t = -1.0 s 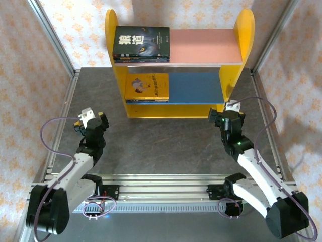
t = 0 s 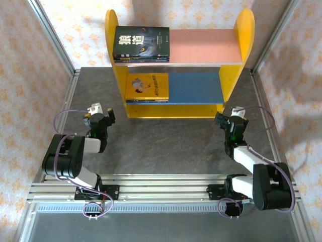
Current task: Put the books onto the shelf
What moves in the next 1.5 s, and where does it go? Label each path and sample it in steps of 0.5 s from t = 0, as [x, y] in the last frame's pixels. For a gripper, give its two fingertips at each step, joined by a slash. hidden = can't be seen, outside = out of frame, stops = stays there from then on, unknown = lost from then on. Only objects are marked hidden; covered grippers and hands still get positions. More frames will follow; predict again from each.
robot's right gripper: [222, 113]/[240, 117] [220, 111]/[237, 115] [214, 111]/[231, 114] [213, 112]/[229, 114]

